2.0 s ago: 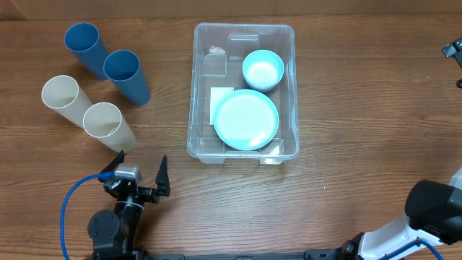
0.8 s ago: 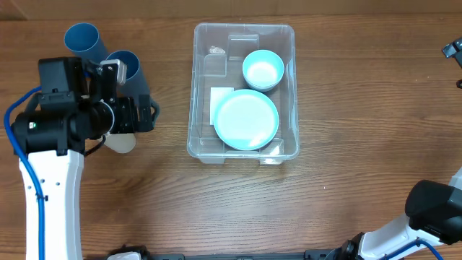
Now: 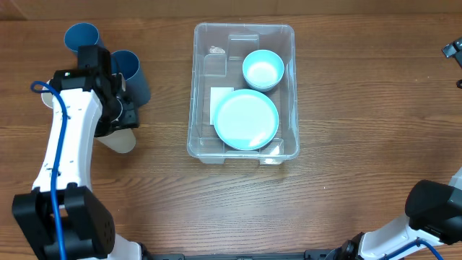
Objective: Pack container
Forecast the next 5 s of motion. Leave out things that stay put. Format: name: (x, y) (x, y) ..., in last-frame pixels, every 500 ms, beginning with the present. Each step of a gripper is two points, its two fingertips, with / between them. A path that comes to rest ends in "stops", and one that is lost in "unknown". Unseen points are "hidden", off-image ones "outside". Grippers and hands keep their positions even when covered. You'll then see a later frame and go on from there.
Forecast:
beige cup: (109, 127) hidden hidden hidden hidden hidden (222, 51) (223, 51) (224, 51) (224, 51) hidden
robot's left gripper: (118, 130)/(133, 126) (122, 123)/(122, 123) (174, 60)/(174, 60) (223, 56)/(223, 56) (230, 61)/(230, 61) (226, 61)/(226, 61) (217, 55)/(232, 58) (213, 38)/(234, 43) (211, 40)/(234, 45) (213, 33)/(240, 40) (255, 42)/(259, 44)

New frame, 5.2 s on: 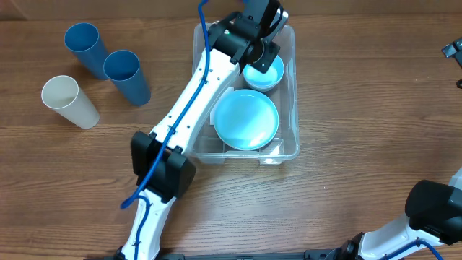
beige cup: hidden (224, 49) (223, 49) (219, 47) (218, 48) (214, 53) stops
beige cup: (70, 101) (70, 101) (70, 101) (70, 101) (70, 101) (70, 101) (70, 101) (70, 101) (70, 101) (70, 101) (63, 92)
robot's left gripper: (258, 55)/(259, 56) (248, 69)/(248, 69) (240, 55)/(240, 55) (232, 54)/(232, 54) (236, 52)/(236, 52) (233, 62)/(233, 62) (251, 44)/(257, 48) (245, 13)/(259, 20) (71, 26)/(99, 21) (67, 89)/(88, 80) (53, 81)/(76, 74)

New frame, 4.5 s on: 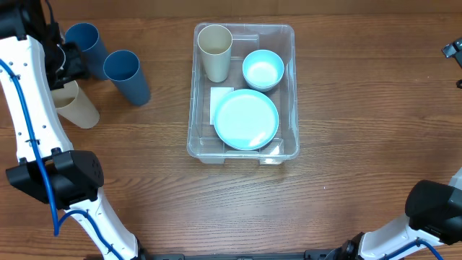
beige cup: (70, 101) (63, 92) (56, 83) (49, 74) hidden hidden (214, 37) (214, 43) stops
robot's left gripper: (67, 89)/(88, 80) (53, 81)/(76, 74) (88, 97)/(89, 96) (72, 72)/(72, 72) outside (223, 30)/(223, 30) (222, 42)/(222, 42) (219, 25)/(230, 29) (176, 37)/(192, 40) (129, 59)/(144, 58) (145, 75)/(145, 75)

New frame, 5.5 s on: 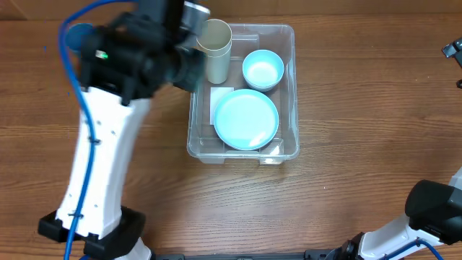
blue cup: (89, 51) (89, 51) (89, 51) (89, 51) (89, 51) (89, 51) (89, 51) (94, 40) (128, 25) hidden hidden
robot's left gripper: (185, 69)/(185, 69) (231, 88)/(231, 88) (228, 82)/(229, 82) (220, 78)/(230, 84) (211, 56)/(231, 67) (91, 20)/(134, 20) (78, 39)/(111, 30) (108, 50)/(108, 50) (130, 18)/(130, 18) (225, 50)/(225, 50) (221, 60)/(221, 60)

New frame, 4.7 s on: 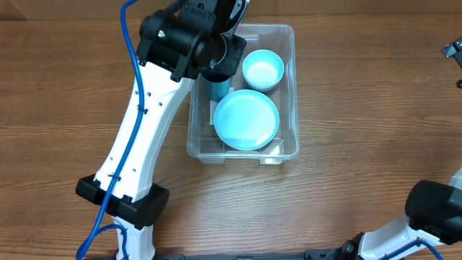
robot's left gripper: (224, 54)/(224, 54) (222, 61)/(222, 61) (217, 54)/(230, 58) (186, 35)/(231, 46) (164, 75)/(215, 85) (73, 85)/(140, 87) (84, 116)/(142, 124) (112, 142)/(157, 147) (121, 150)/(162, 154) stops

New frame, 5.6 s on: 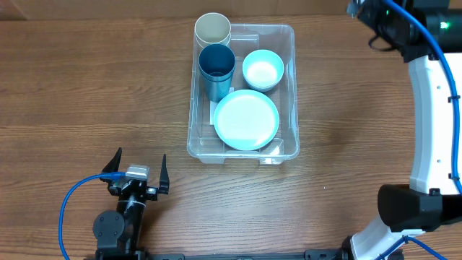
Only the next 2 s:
robot's right gripper: outside/(392, 24) outside/(412, 4) (339, 120)/(375, 121) (330, 146)/(363, 150) (330, 144)/(364, 146)

